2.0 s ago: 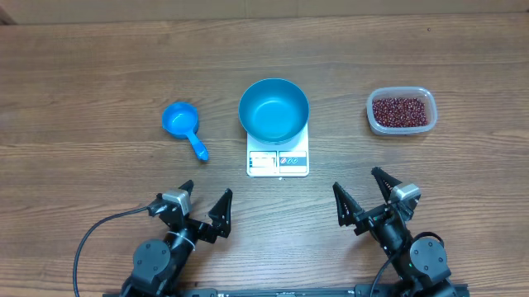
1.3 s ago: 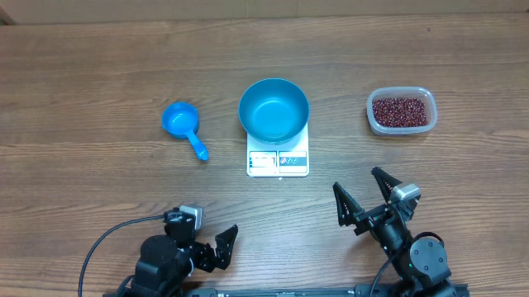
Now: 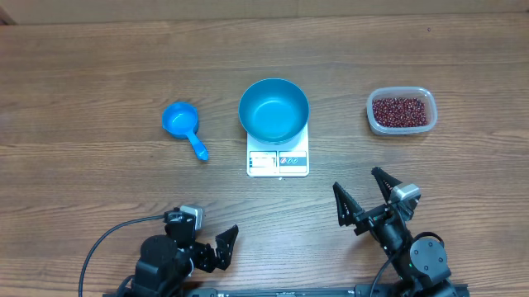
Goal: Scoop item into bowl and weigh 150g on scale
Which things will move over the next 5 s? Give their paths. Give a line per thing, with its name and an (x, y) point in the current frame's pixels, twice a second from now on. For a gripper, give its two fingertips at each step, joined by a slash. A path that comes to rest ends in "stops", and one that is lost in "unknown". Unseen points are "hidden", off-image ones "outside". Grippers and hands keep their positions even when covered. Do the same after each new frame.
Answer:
robot's left gripper: (202, 219)/(236, 229) (202, 219)/(236, 229) (186, 213)/(224, 220) (155, 210)/(197, 207) (144, 211)/(187, 204) (158, 210)/(199, 207) (164, 202)/(206, 203) (147, 162)/(197, 162) (163, 127)/(212, 128) (166, 130)/(214, 131) (164, 123)/(209, 111)

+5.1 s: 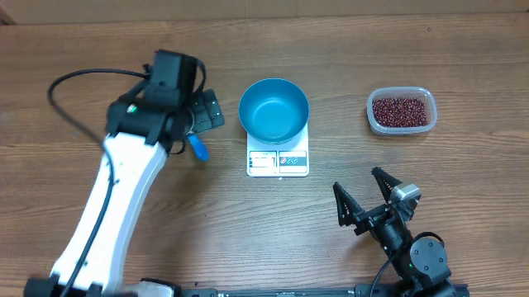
blue measuring scoop: (183, 125) (183, 125) (183, 125) (183, 125) (183, 125) (183, 125) (183, 125) (183, 125) (183, 125) (184, 125) (191, 106)
robot's left gripper: (167, 126)/(210, 111) (174, 149)/(210, 132) (182, 153)/(215, 136) (184, 146)/(211, 129) (180, 149)/(210, 130) (180, 149)/(211, 128) (182, 150)/(210, 132) (188, 147)/(205, 136) (193, 144)/(200, 140) (194, 144)/(199, 141) (191, 120)/(196, 117)

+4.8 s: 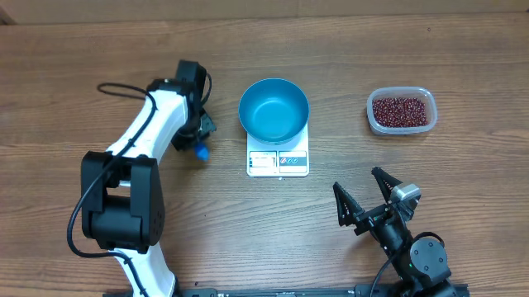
blue measuring scoop: (184, 125) (203, 78) (249, 89) (278, 102) (289, 107) (288, 105) (285, 101) (283, 98) (283, 98) (283, 98) (292, 98)
robot's left gripper: (192, 142)/(197, 139) (215, 97)/(221, 94) (260, 109)/(266, 107) (286, 124)/(292, 120) (299, 127)/(304, 123) (298, 125)/(302, 120) (297, 122)/(301, 118) (293, 119)/(297, 114) stops
robot's right gripper: (337, 185)/(373, 170) (336, 186)/(371, 170) (329, 194)/(339, 189) (335, 192)/(337, 187) (325, 182)/(337, 179) (293, 139)/(310, 139) (291, 136)/(305, 136) (297, 128)/(310, 130) (300, 124)/(312, 128) (300, 121)/(307, 124) (301, 124)/(301, 124)

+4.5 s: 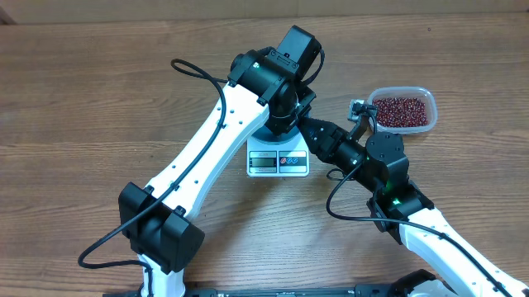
blue measuring scoop: (283, 98) (292, 98) (301, 98) (328, 96) (376, 106) (408, 117) (411, 122) (415, 111) (417, 106) stops
robot's left gripper: (294, 119)/(298, 114) (294, 119)/(298, 114) (286, 117)/(324, 90) (243, 79)/(298, 77) (246, 96)/(294, 98) (264, 129)/(264, 129) (287, 167)/(288, 167) (277, 156)/(277, 156) (279, 159)/(279, 159) (285, 159)/(285, 159) (285, 161)/(285, 161)
robot's right gripper: (300, 121)/(307, 124) (301, 124)/(301, 124) (308, 121)/(308, 121) (348, 121)/(348, 121) (390, 132)/(390, 132) (417, 143)/(417, 143) (419, 141)/(420, 141) (423, 127)/(423, 127) (424, 123)/(424, 123) stops

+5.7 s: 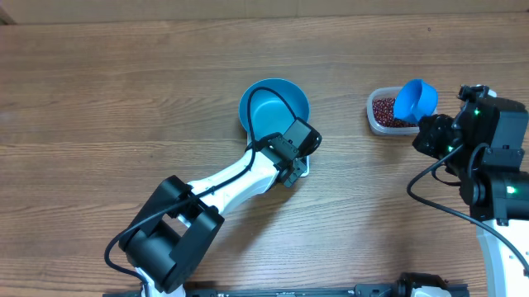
robot's left gripper: (284, 161)/(284, 161) (281, 164)/(281, 164) (285, 136)/(285, 136) (238, 157)/(246, 161) (223, 151)/(263, 170) stops
robot's right gripper: (424, 123)/(424, 123) (424, 123)/(424, 123) (423, 126)/(423, 126) (421, 132)/(421, 132) (421, 137)/(422, 137) (453, 114)/(453, 114) (438, 101)/(439, 101) (430, 102)/(430, 102) (423, 102)/(423, 102) (419, 108)/(419, 108) (407, 122)/(407, 122)

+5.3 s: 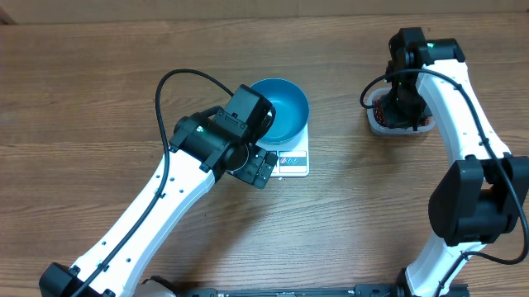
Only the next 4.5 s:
robot's right gripper: (404, 127)/(404, 127) (402, 129)/(402, 129) (400, 134)/(400, 134) (389, 133)/(389, 133) (394, 133)/(394, 133) (386, 132)/(386, 132) (391, 129)/(391, 129) (389, 131)/(389, 131) (395, 133)/(395, 133) (392, 137)/(392, 137)

